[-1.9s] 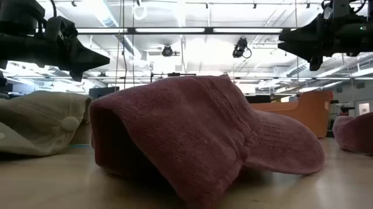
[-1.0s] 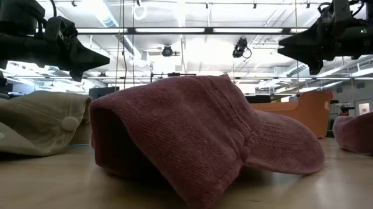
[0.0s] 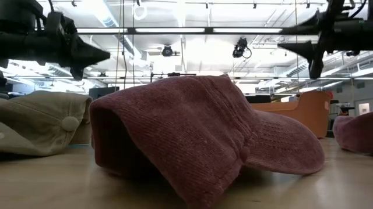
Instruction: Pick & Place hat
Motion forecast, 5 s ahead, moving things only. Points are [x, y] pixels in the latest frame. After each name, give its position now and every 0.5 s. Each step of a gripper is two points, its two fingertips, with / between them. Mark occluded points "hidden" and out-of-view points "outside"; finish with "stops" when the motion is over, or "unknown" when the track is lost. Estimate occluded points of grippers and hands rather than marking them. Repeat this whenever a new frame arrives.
robot's left gripper: [111, 56]/[111, 55] [109, 22]/[108, 20] outside outside [30, 29]/[34, 21] [23, 49]/[29, 37] [17, 87]/[26, 88] [33, 113]/[40, 121] [39, 134]/[40, 136] [11, 119]/[3, 123] outside
robot's right gripper: [279, 31]/[277, 42] outside/[274, 5] outside outside outside/[267, 2] [263, 2]/[263, 12] [262, 6]/[262, 16] stops

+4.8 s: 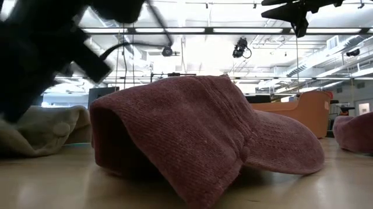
beige cap: [40, 130] [40, 121] [40, 112] [79, 62] [101, 68] [109, 91] [107, 107] hidden hidden hidden hidden
robot's left gripper: [5, 123]/outside outside outside [82, 18]/[82, 17] [123, 42]/[124, 42] [107, 79]/[108, 79] [110, 105]/[111, 105] [115, 114]/[121, 114] [125, 87]/[131, 87] [138, 104]/[138, 104] [131, 118]/[131, 118]

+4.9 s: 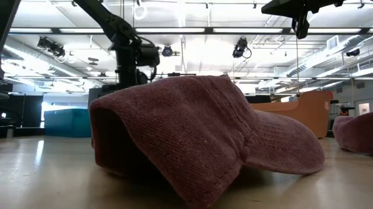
beige cap: hidden hidden hidden hidden hidden hidden [158, 43] [129, 46] [106, 86] [103, 106] hidden
robot's left gripper: [132, 114]/[132, 114] [137, 94]/[137, 94] [146, 60]/[151, 55] [145, 88]/[158, 84] [146, 111]/[154, 113] [153, 84]/[154, 84] [142, 14]/[143, 14] [136, 25]/[136, 24] [107, 66]/[108, 66] [108, 99]/[110, 99] [117, 104]/[124, 105]
robot's right gripper: [262, 11]/[262, 11] [262, 11]/[262, 12] [262, 11]/[262, 15] [263, 14]/[264, 20] stops

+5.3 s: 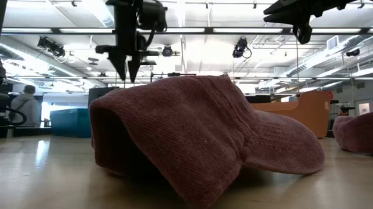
robot's left gripper: [124, 80]/[133, 82] [127, 91]/[127, 91] [119, 114]/[119, 114] [133, 110]/[133, 110] [144, 76]/[144, 76] [161, 46]/[166, 39] [162, 35]/[172, 22] [163, 31]/[172, 19] [163, 32]/[171, 20] [162, 32]/[171, 20] [171, 43]/[180, 34]
robot's right gripper: [264, 14]/[264, 20] [264, 17]/[265, 22] [265, 17]/[265, 23] [265, 17]/[265, 23] [265, 18]/[265, 24] [266, 13]/[266, 23] [258, 17]/[257, 33] [239, 81]/[241, 87] [233, 122]/[236, 123] [239, 134]/[240, 134] [231, 80]/[232, 80]

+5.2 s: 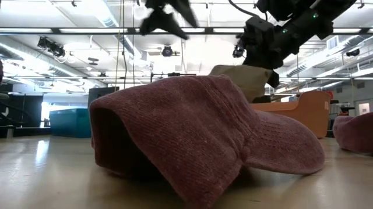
beige cap: [238, 85] [231, 79] [235, 79] [229, 74] [232, 79] [230, 73] [220, 71] [197, 75] [119, 62] [97, 96] [107, 105]
robot's left gripper: [188, 40]/[197, 30] [204, 68]/[218, 56] [210, 75]/[224, 66] [215, 69]/[223, 62] [211, 73]/[224, 61] [208, 75]/[219, 66] [213, 70]/[214, 70] [189, 77]/[189, 77] [118, 52]/[119, 52] [94, 85]/[96, 85] [107, 97]/[108, 97]
robot's right gripper: [233, 81]/[233, 81] [227, 74]/[227, 75] [228, 71]/[229, 72] [227, 67]/[227, 67] [228, 71]/[229, 71] [222, 62]/[223, 63] [222, 63]/[222, 65] [222, 56]/[224, 65] [232, 54]/[233, 63] [234, 57]/[235, 66] [234, 58]/[236, 67]

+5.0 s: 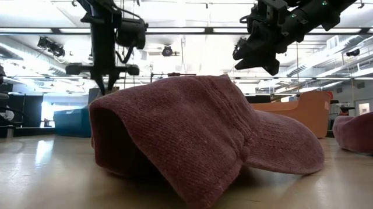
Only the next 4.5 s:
pink corduroy cap: [360, 134] [360, 134] [360, 134] [360, 134] [360, 134] [360, 134] [360, 134] [360, 134] [357, 134] [351, 124]
robot's left gripper: [107, 97]/[108, 97] [98, 102]/[102, 103] [91, 90]/[105, 92] [135, 58]/[146, 56] [165, 46]/[175, 38] [203, 57]/[215, 45] [203, 61]/[214, 49] stops
robot's right gripper: [234, 58]/[236, 67] [234, 59]/[236, 67] [234, 59]/[236, 67] [238, 53]/[238, 63] [259, 1]/[254, 13] outside/[359, 37] outside outside outside outside

